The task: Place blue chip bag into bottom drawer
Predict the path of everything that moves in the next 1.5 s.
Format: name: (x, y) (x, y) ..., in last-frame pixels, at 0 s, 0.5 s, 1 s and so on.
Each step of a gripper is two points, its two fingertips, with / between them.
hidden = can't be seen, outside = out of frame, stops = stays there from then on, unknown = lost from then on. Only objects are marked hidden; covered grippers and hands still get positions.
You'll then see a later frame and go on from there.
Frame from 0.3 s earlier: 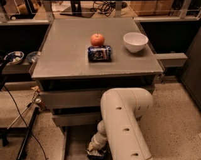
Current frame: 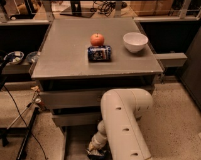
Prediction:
blue chip bag: (98, 155) (97, 154) (96, 154) (94, 156)
robot gripper: (90, 152)/(94, 151) (90, 150)/(94, 150) (88, 150)/(96, 151) (86, 151)/(100, 153)

